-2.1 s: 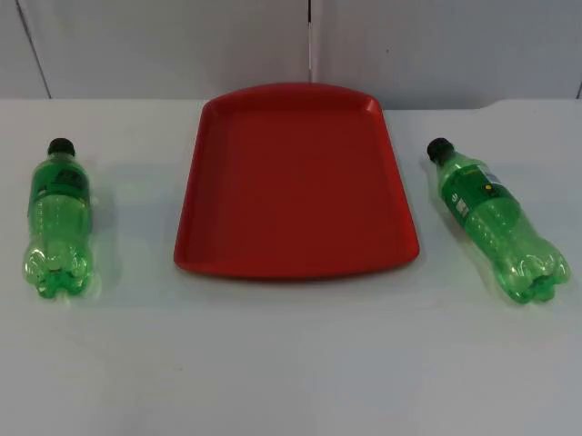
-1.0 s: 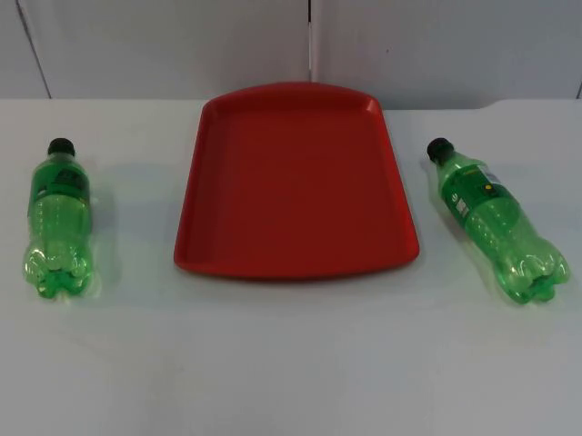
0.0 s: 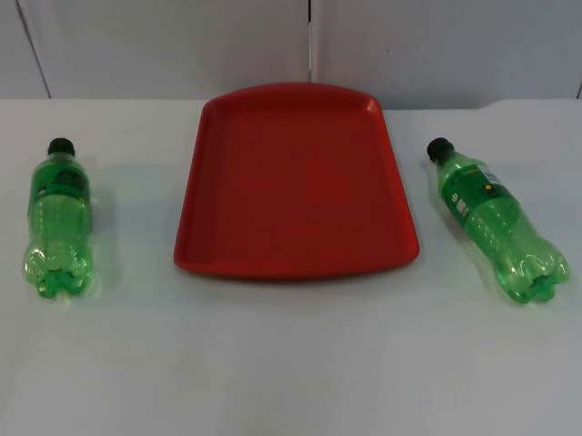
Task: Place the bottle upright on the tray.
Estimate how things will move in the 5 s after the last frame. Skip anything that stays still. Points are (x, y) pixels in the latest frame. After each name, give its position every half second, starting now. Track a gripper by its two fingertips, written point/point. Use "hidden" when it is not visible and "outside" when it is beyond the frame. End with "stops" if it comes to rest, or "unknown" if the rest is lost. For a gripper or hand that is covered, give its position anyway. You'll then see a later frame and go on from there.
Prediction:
robot's left gripper: outside outside outside outside/(50, 10) outside/(85, 88) (6, 142)/(87, 121) (11, 167)/(90, 150) (29, 194)/(107, 182) (41, 215)/(116, 202) (45, 211)/(119, 198) (47, 219)/(120, 205)

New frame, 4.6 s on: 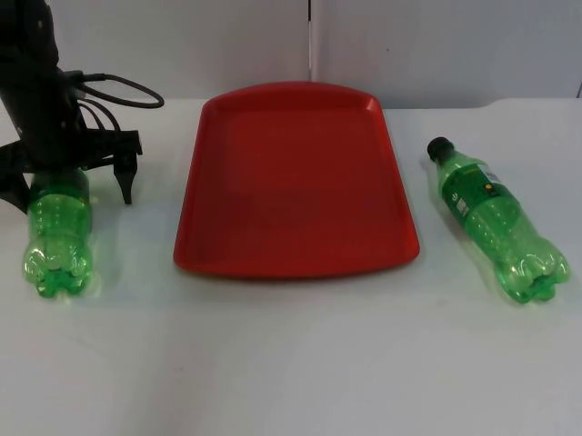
green plastic bottle: (59, 221) (64, 221) (68, 221) (71, 195) (80, 119) (131, 21) (192, 11) (243, 6) (237, 17) (225, 20) (239, 13)
robot's left gripper: (45, 211)/(119, 198) (47, 219)/(120, 206) (64, 219)/(104, 212) (66, 219)/(106, 212) (73, 103)/(113, 94) outside outside outside outside outside outside

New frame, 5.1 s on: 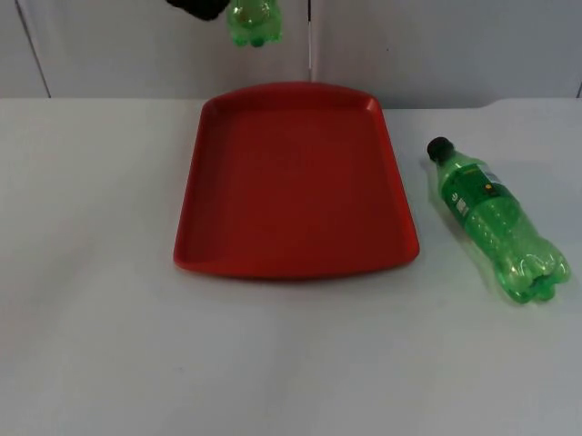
green plastic bottle: (254, 14) (282, 38) (299, 64) (303, 81) (307, 82) (304, 83) stops
robot's left gripper: outside outside (288, 27)/(323, 28) (288, 43)/(323, 44) (291, 40)/(342, 47) (287, 39)/(346, 47) (288, 50)/(346, 56) (287, 58)/(346, 60) (287, 86)/(345, 81) (297, 83)/(356, 78) (267, 71)/(327, 68)

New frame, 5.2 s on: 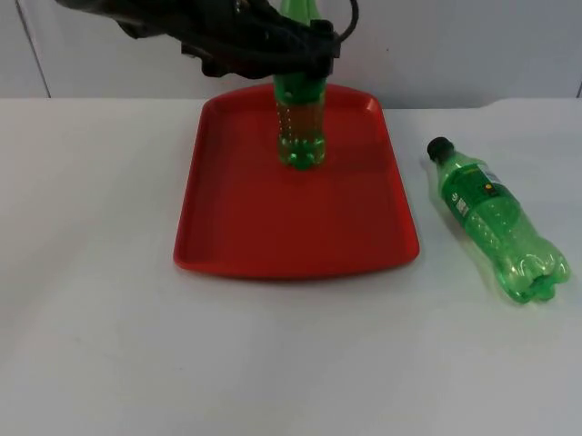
robot's left gripper: (265, 67)/(325, 65) (252, 52)/(316, 58) (199, 12)/(273, 23) outside outside outside outside stops

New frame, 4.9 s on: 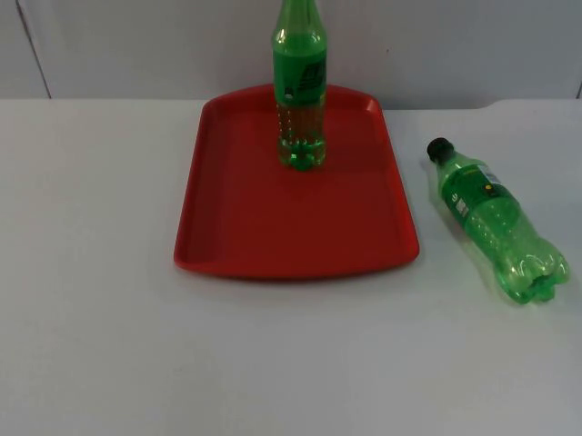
robot's right gripper: outside outside (549, 34)/outside (473, 129)/(547, 125) (442, 161)/(510, 153) (433, 193)/(498, 186) (436, 192)/(500, 184) (433, 196)/(497, 188) (433, 204)/(492, 197) (433, 204)/(493, 199) (439, 207)/(494, 202)

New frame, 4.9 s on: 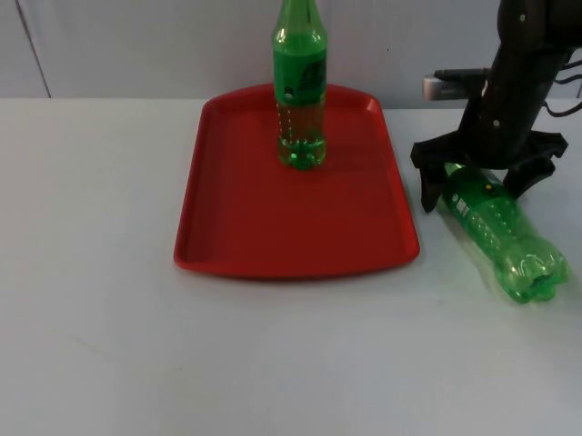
green plastic bottle: (497, 223) (502, 222) (505, 224) (507, 213) (505, 210) (474, 131) (451, 69) (381, 56) (297, 52) (273, 88) (271, 131)
robot's right gripper: (436, 207)/(495, 202) (449, 207)/(489, 203) (452, 205)/(493, 201) (454, 186)/(495, 182) (453, 185)/(493, 181) (445, 98)/(485, 95) (430, 9)/(471, 5) (349, 3)/outside outside (241, 54)/(282, 35) (242, 125)/(279, 105)

